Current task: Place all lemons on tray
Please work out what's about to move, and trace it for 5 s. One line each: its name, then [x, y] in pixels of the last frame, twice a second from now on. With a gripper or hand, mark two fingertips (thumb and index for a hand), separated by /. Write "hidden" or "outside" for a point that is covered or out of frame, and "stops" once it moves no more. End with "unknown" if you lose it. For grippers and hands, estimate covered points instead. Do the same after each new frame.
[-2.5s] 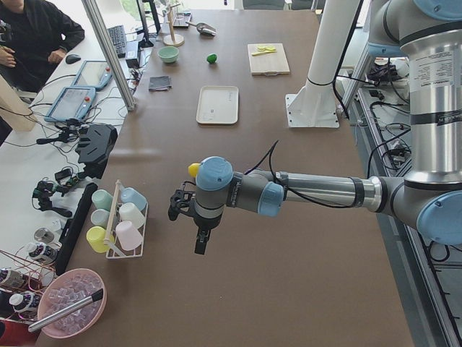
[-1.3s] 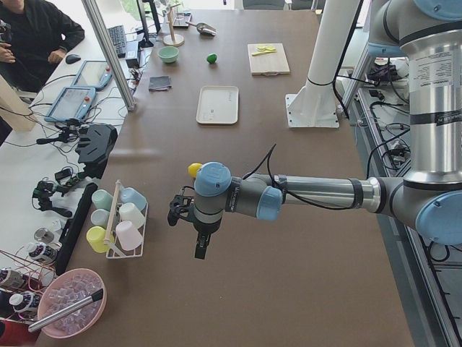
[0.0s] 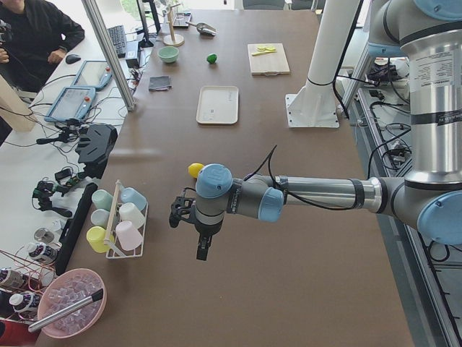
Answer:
hand on the right: [51, 56]/[49, 61] [51, 56]/[49, 61] [48, 48]/[45, 54] [40, 27]/[34, 30] [32, 5]/[22, 6] [31, 1]/[21, 1] [32, 1]/[23, 1] [33, 1]/[24, 1] stops
robot's left gripper: [202, 256]/[208, 231] [202, 257]/[208, 231] [198, 253]/[205, 228] [194, 250]/[202, 226] [187, 247]/[196, 223] [186, 246]/[195, 222] [185, 244]/[194, 220] [190, 225]/[196, 203] [195, 214]/[199, 192] [195, 208]/[200, 187] [194, 206]/[199, 185]
robot's right gripper: [225, 9]/[226, 3] [225, 8]/[226, 2] [224, 8]/[225, 2] [221, 6]/[222, 1] [215, 17]/[214, 11] [214, 40]/[210, 34] [212, 56]/[208, 50] [213, 59]/[208, 53] [213, 61]/[208, 54] [211, 64]/[207, 57] [211, 66]/[208, 61]

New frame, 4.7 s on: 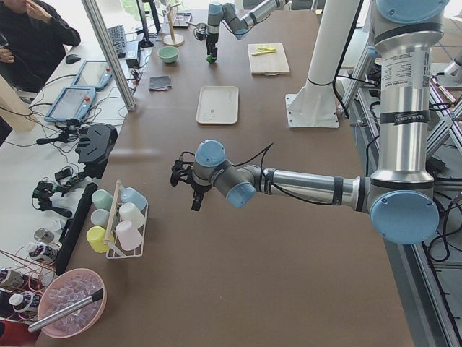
yellow lemon: hidden hidden hidden [198, 171] [198, 171] [198, 171] [198, 171] [199, 165] [205, 138] [210, 112] [213, 107]
green lemon: [212, 59] [211, 58] [210, 52] [209, 49] [209, 50] [211, 56] [214, 64] [217, 69] hidden hidden hidden
hand on the right: [34, 3]/[26, 1] [35, 3]/[27, 1] [34, 2]/[27, 1] [31, 9]/[26, 9] [36, 29]/[34, 34] [52, 53]/[51, 62] stops
robot's left gripper: [195, 207]/[200, 186] [195, 202]/[199, 181] [193, 183]/[199, 165] [195, 173]/[203, 158] [195, 174]/[203, 160] [192, 176]/[200, 162] [194, 180]/[202, 166] [196, 171]/[201, 160] [199, 138]/[203, 127] [209, 116]/[211, 105] [213, 114]/[215, 104]
robot's right gripper: [211, 65]/[207, 58] [210, 65]/[208, 62] [209, 59]/[207, 56] [208, 54]/[206, 51] [207, 55]/[206, 52] [209, 63]/[209, 60] [213, 71]/[212, 67] [214, 76]/[214, 72] [213, 81]/[212, 77] [214, 88]/[213, 84] [216, 93]/[215, 88]

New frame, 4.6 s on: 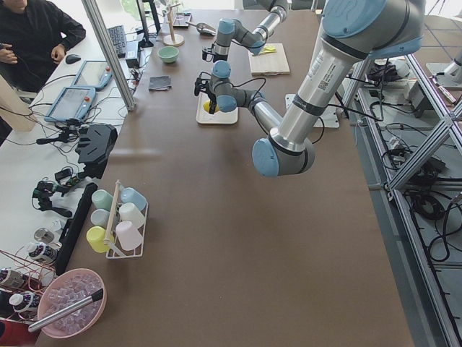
robot's left gripper: [210, 114]/[212, 103] [213, 114]/[215, 104] [214, 114]/[216, 104] [213, 115]/[216, 102] [205, 114]/[209, 101] [187, 130]/[193, 116] [186, 167]/[196, 152] [179, 204]/[192, 186] [179, 239]/[192, 216] [184, 252]/[195, 227] [185, 252]/[195, 226]
robot's right gripper: [214, 89]/[214, 85] [216, 94]/[215, 89] [215, 96]/[214, 91] [214, 97]/[213, 90] [201, 79]/[201, 73] [197, 56]/[198, 50] [204, 37]/[202, 29] [222, 10]/[218, 2] [232, 4]/outside [232, 6]/[230, 1] [232, 8]/[229, 3]

